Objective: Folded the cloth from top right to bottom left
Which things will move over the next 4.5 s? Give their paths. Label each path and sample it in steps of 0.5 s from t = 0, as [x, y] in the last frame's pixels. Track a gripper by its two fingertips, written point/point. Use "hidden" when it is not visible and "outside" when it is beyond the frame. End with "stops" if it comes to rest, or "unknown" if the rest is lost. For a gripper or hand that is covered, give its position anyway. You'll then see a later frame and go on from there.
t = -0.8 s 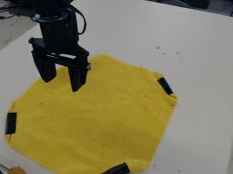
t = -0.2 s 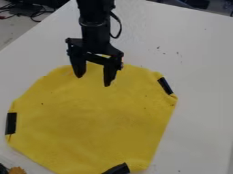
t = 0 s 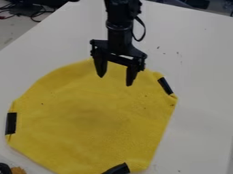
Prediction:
yellow cloth with black tape: [92, 114] [92, 114] [92, 114] [91, 114] [91, 114] [94, 110] [91, 110] [80, 117] [80, 122] [80, 122]
black robot gripper: [101, 77]/[129, 86] [140, 83]/[167, 92] [163, 86]/[186, 95] [160, 85]/[174, 90] [158, 83]/[163, 86] [149, 57]/[154, 59] [121, 54]/[126, 55] [69, 86]/[75, 86] [55, 118]/[61, 117] [47, 117]/[70, 112]

